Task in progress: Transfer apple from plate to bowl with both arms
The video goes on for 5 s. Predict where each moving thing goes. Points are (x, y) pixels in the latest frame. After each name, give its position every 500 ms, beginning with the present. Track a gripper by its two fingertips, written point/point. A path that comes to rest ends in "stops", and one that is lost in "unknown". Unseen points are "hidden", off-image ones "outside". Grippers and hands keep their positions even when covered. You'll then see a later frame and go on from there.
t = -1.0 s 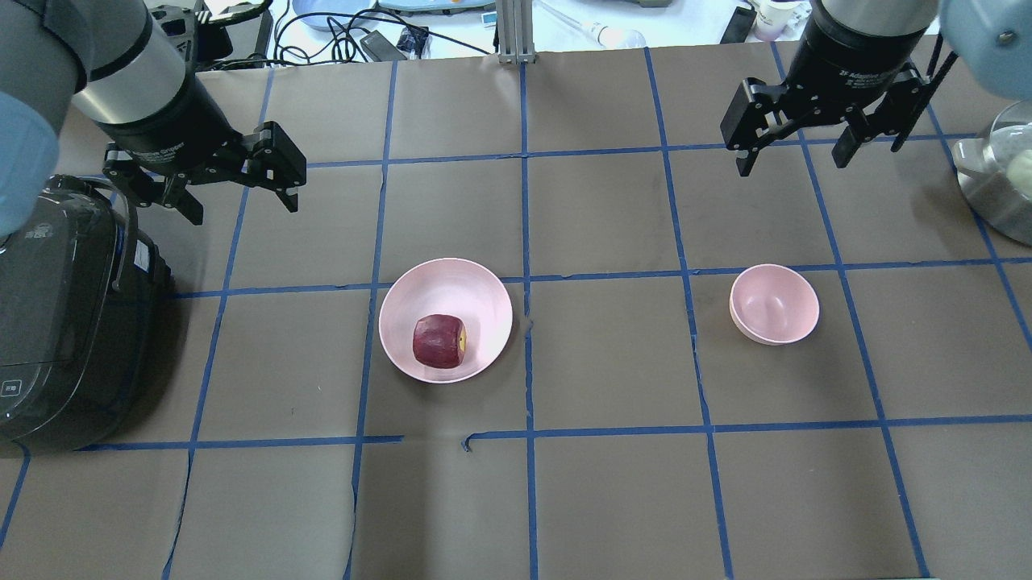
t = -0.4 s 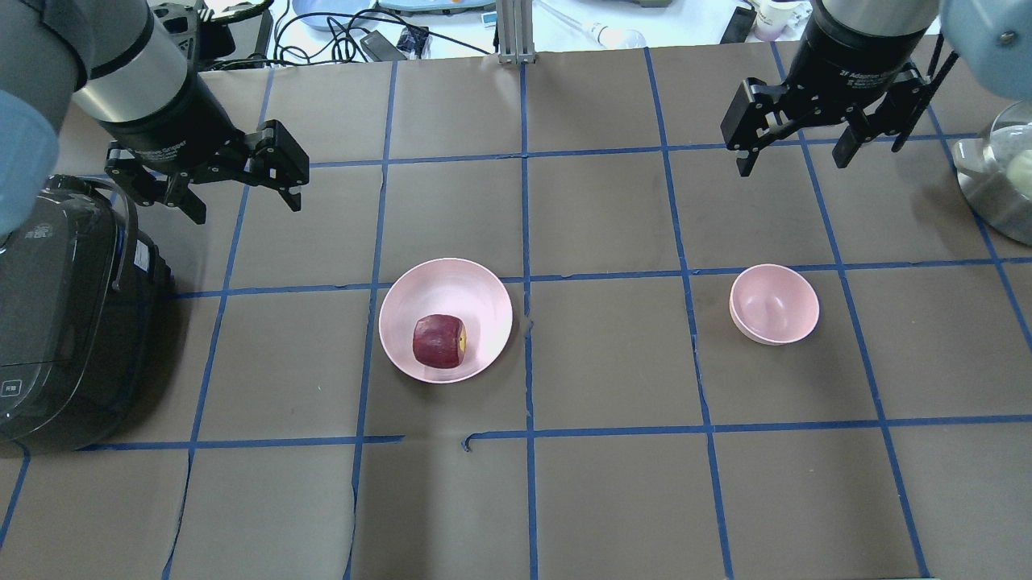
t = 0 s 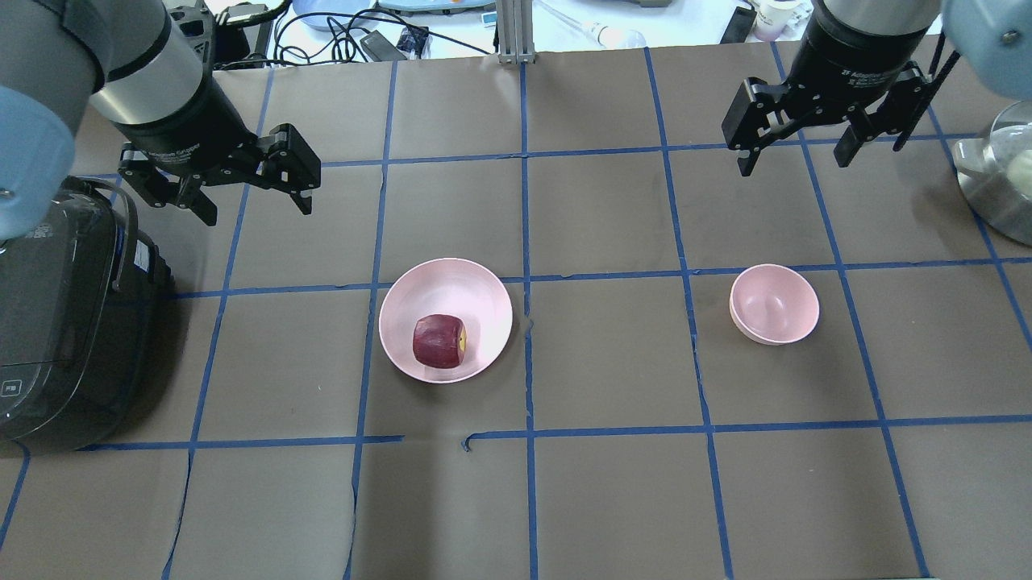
red apple: (439, 342) (439, 342) (439, 342) (439, 342) (439, 342) (439, 342) (439, 342) (439, 342) (440, 342) (441, 343) (456, 322)
small pink bowl: (774, 304) (774, 304) (774, 304) (774, 304) (774, 304) (774, 304) (774, 304) (774, 304) (774, 297) (768, 280) (729, 284)
robot's left gripper: (218, 218)/(305, 207) (222, 217)/(309, 208) (220, 216)/(308, 206) (223, 218)/(310, 210) (219, 217)/(305, 208) (249, 248)/(333, 237) (338, 310)/(411, 293) (403, 321)/(465, 308) (415, 328)/(475, 323) (415, 341)/(471, 338) (422, 336)/(466, 334)
robot's right gripper: (746, 171)/(835, 164) (745, 177)/(832, 170) (739, 183)/(824, 177) (730, 196)/(812, 190) (734, 202)/(818, 196) (753, 184)/(830, 179) (776, 215)/(842, 209) (783, 277)/(841, 272) (788, 295)/(819, 293) (806, 279)/(809, 279) (725, 272)/(728, 272)

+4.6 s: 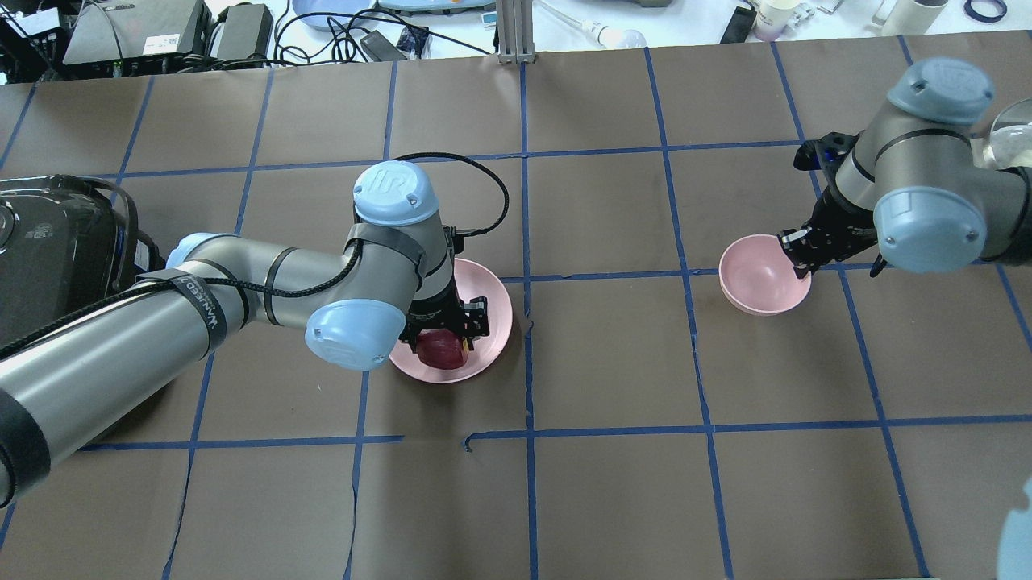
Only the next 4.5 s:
red apple: (442, 343) (461, 313) (481, 283) (506, 258) (585, 280) (630, 321) (622, 324) stops
small pink bowl: (764, 274) (714, 288) (664, 303) (619, 316) stops
robot's left gripper: (418, 347)/(468, 344) (422, 317)/(466, 314) (429, 269)/(475, 259) (486, 277)/(526, 249) (569, 300)/(600, 266) (611, 338)/(641, 306) (595, 337)/(636, 295) (566, 279)/(620, 239) (490, 240)/(564, 205) (333, 195)/(414, 189)
robot's right gripper: (796, 273)/(799, 272) (696, 277)/(699, 277) (656, 310)/(660, 310) (654, 281)/(685, 280) (730, 215)/(796, 217) (800, 182)/(880, 181) (815, 163)/(901, 161) (818, 143)/(910, 141) (749, 156)/(840, 144) (731, 162)/(821, 147)

